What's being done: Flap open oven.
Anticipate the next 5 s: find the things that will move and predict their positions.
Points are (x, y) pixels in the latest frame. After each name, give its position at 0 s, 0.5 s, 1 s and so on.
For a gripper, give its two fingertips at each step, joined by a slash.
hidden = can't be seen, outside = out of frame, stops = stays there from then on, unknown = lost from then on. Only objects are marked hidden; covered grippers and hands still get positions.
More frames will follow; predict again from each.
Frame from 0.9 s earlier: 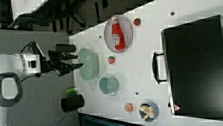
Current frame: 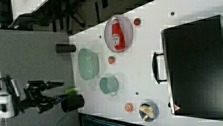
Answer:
oven door with black handle: (166, 69) (166, 69) (166, 69) (166, 69) (166, 69) (166, 69) (166, 69) (166, 69) (165, 68) (162, 67) (159, 67)
black robot gripper: (67, 96)/(64, 84) (85, 89)/(82, 81) (103, 81)/(100, 77) (125, 76)/(122, 74) (150, 72)/(146, 70) (158, 70)/(154, 70) (163, 70)/(158, 70) (165, 69)/(160, 70) (161, 70)/(157, 70) (156, 70)/(153, 70) (152, 70)/(148, 70)

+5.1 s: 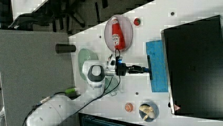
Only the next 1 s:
black robot gripper: (151, 70)/(147, 70) (143, 69)/(140, 68) (132, 65)/(129, 64)

